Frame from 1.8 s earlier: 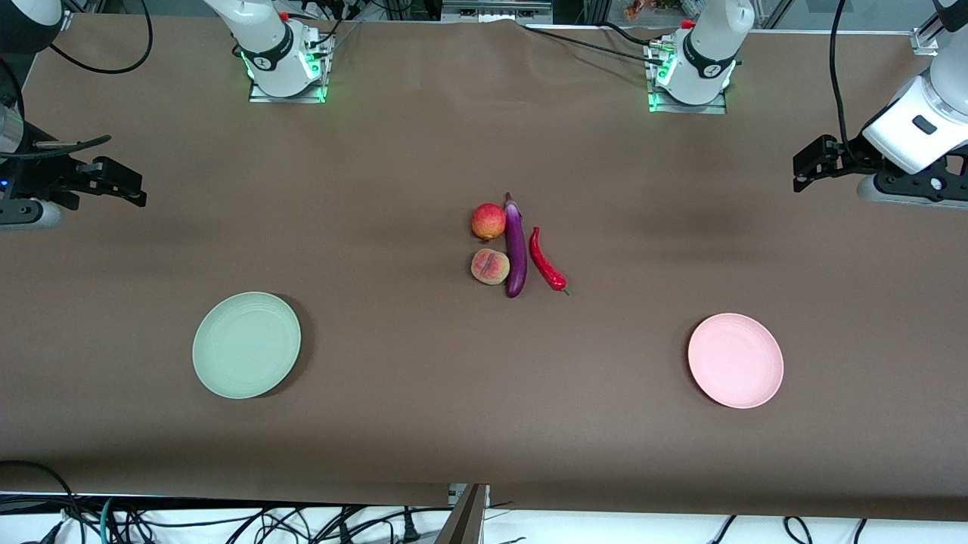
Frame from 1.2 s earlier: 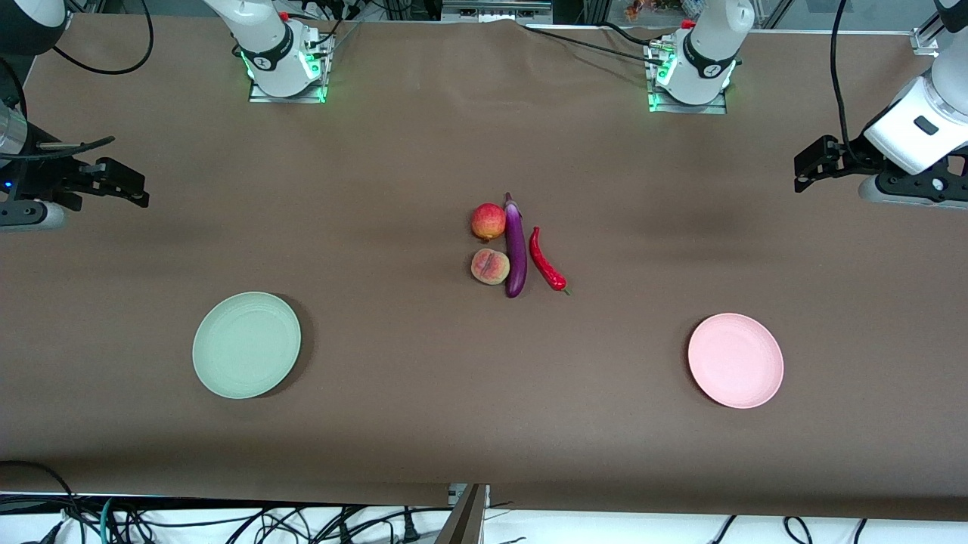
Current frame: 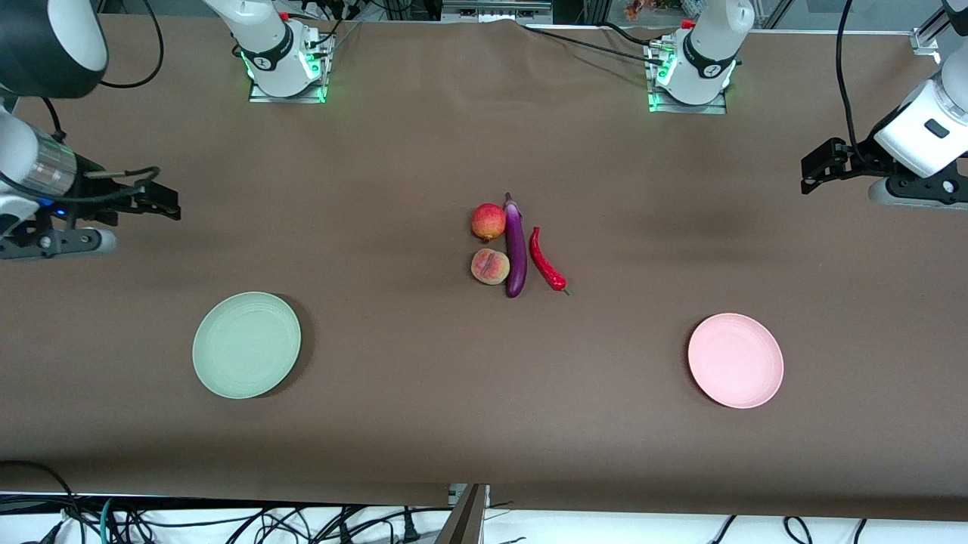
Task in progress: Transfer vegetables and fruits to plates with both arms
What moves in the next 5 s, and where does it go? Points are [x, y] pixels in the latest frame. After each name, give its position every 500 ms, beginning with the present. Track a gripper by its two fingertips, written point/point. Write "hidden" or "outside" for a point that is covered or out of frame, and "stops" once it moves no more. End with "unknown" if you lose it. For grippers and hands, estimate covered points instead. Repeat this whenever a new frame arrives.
red pomegranate: [487, 222] [487, 222] [487, 222] [487, 222] [487, 222] [487, 222] [487, 222] [467, 228] [394, 250] [271, 298] [243, 322]
red chili pepper: [546, 263] [546, 263] [546, 263] [546, 263] [546, 263] [546, 263] [546, 263] [546, 263] [546, 263] [553, 264] [587, 268]
robot's left gripper: [804, 189]/[868, 194] [803, 189]/[866, 194] [783, 228]/[843, 234] [748, 262]/[802, 265] [712, 281]/[762, 280] [684, 299]/[728, 297] [655, 308]/[695, 298] [611, 313]/[646, 292] [570, 299]/[604, 278] [536, 282]/[562, 267] [553, 277]/[562, 272]
robot's right gripper: [119, 220]/[176, 215] [222, 238]/[274, 233] [364, 236]/[412, 236] [434, 226]/[476, 227] [457, 220]/[497, 221] [466, 216]/[505, 217] [466, 216]/[502, 217] [465, 218]/[498, 219] [368, 240]/[405, 237] [239, 300]/[276, 294] [208, 333]/[244, 328]

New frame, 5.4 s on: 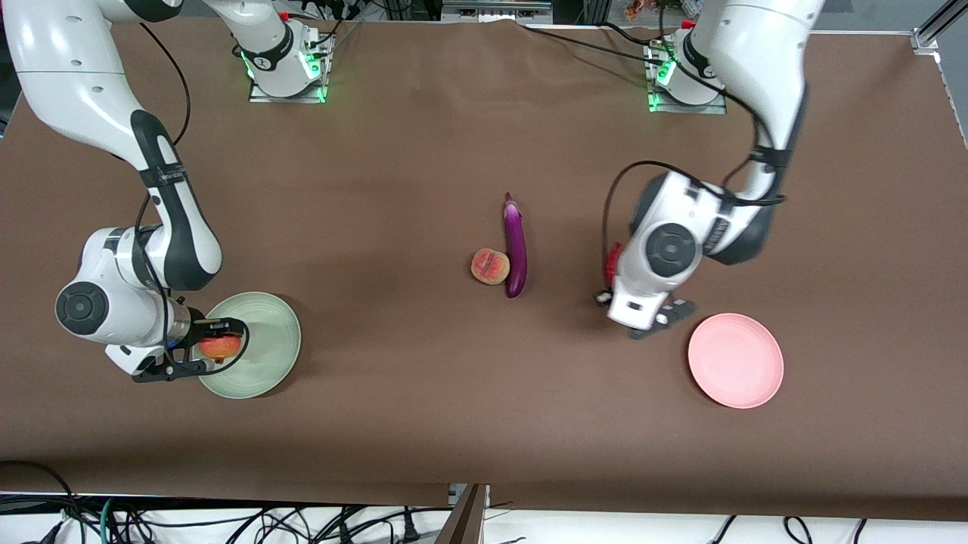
pink peach: [490, 266] [490, 266] [490, 266] [490, 266] [490, 266] [490, 266] [490, 266] [472, 273] [399, 302] [328, 330] [286, 331]
red chili pepper: [617, 272] hidden hidden hidden [732, 360] stops
robot's left gripper: [614, 296]/[623, 291] [708, 324]/[720, 322] [724, 360]/[737, 361] [706, 363]/[747, 368] [691, 316]/[737, 322] [697, 311]/[743, 317] [697, 311]/[743, 317] [698, 311]/[744, 317] [687, 290]/[734, 296] [615, 261]/[661, 263] [516, 251]/[556, 249]
robot's right gripper: [201, 337]/[237, 333] [197, 339]/[236, 334] [219, 352]/[261, 342] [322, 327]/[364, 324] [425, 282]/[466, 286] [457, 273]/[497, 276] [469, 269]/[507, 272] [471, 271]/[505, 272] [435, 299]/[470, 301] [306, 337]/[343, 332] [250, 343]/[287, 334]

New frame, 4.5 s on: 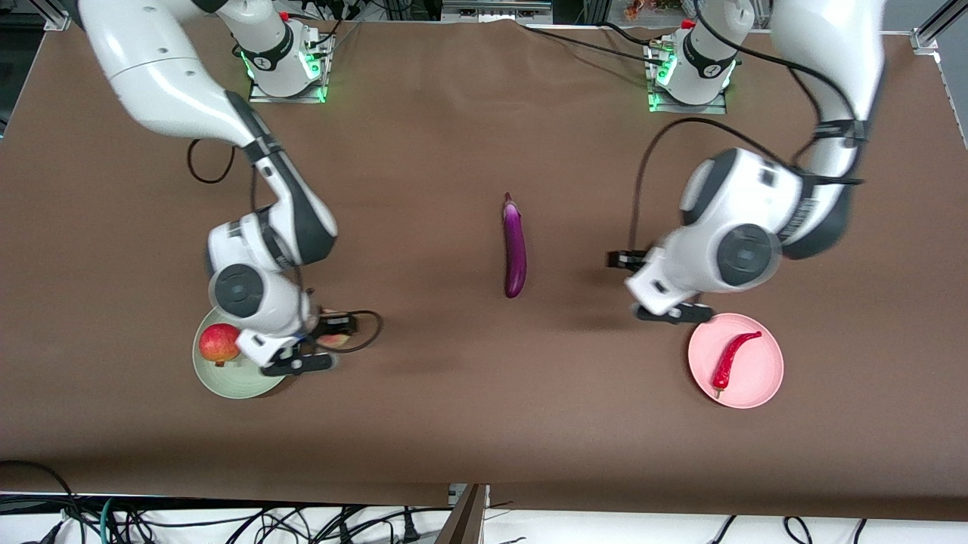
pink peach: [330, 329] [288, 331] [255, 332] stops
purple eggplant: [516, 248] [516, 248] [516, 248] [521, 248] [602, 259] [704, 289] [753, 324] [752, 336] [752, 348] stops
robot's left gripper: [619, 262]/[665, 265] [517, 250]/[558, 249] [501, 256]/[537, 255] [518, 255]/[534, 255] [596, 271]/[615, 270] [713, 303]/[733, 307] [747, 339]/[766, 345] [739, 348]/[764, 358] [742, 346]/[790, 362] [768, 304]/[824, 317] [777, 199]/[837, 209]
robot's right gripper: [309, 336]/[347, 332] [251, 343]/[289, 334] [230, 341]/[268, 332] [225, 342]/[268, 333] [190, 345]/[240, 335] [140, 304]/[198, 296] [104, 221]/[165, 215] [97, 191]/[160, 185] stops

